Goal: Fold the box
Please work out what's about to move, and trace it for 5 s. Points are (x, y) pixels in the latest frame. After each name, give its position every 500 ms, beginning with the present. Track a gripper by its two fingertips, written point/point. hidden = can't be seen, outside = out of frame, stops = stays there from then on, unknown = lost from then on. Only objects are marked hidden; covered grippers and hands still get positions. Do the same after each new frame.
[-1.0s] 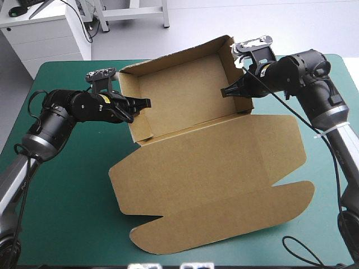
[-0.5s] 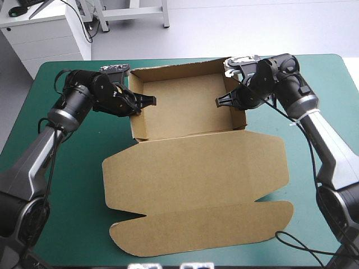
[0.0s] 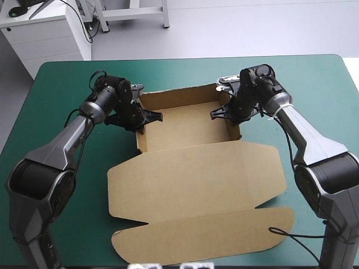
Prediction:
brown cardboard box: (196, 177) (195, 177) (195, 177) (196, 177) (196, 177) (196, 177) (196, 177) (196, 177) (205, 175) (277, 119) (302, 121)
left gripper: (140, 132)/(144, 132) (140, 132)/(144, 132) (137, 134)/(147, 134) (128, 126)/(152, 128) (121, 84)/(150, 84) (109, 99)/(128, 109) (99, 154)/(108, 176) (94, 195)/(101, 226) (93, 197)/(99, 232) (94, 197)/(100, 231) (94, 193)/(100, 229)
right gripper: (231, 124)/(235, 124) (231, 125)/(235, 124) (229, 126)/(240, 124) (221, 117)/(249, 112) (221, 103)/(249, 97) (222, 106)/(250, 100) (223, 120)/(248, 115) (223, 132)/(242, 128) (230, 124)/(236, 122) (307, 76)/(312, 75) (338, 91)/(342, 90)

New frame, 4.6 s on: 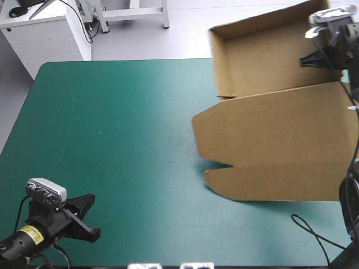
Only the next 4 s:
brown cardboard box: (292, 108) (304, 124) (314, 137) (310, 136) stops
left gripper: (94, 197)/(100, 231) (94, 192)/(100, 228) (94, 189)/(100, 226) (94, 189)/(100, 226) (95, 190)/(101, 226) (95, 192)/(101, 228) (93, 190)/(100, 227) (88, 198)/(97, 241) (84, 204)/(92, 252)
right gripper: (323, 67)/(327, 66) (342, 95)/(345, 95) (355, 117)/(358, 119) (344, 102)/(358, 106) (327, 73)/(345, 77) (266, 109)/(286, 116) (274, 165)/(288, 138) (276, 201)/(289, 164) (276, 218)/(291, 181)

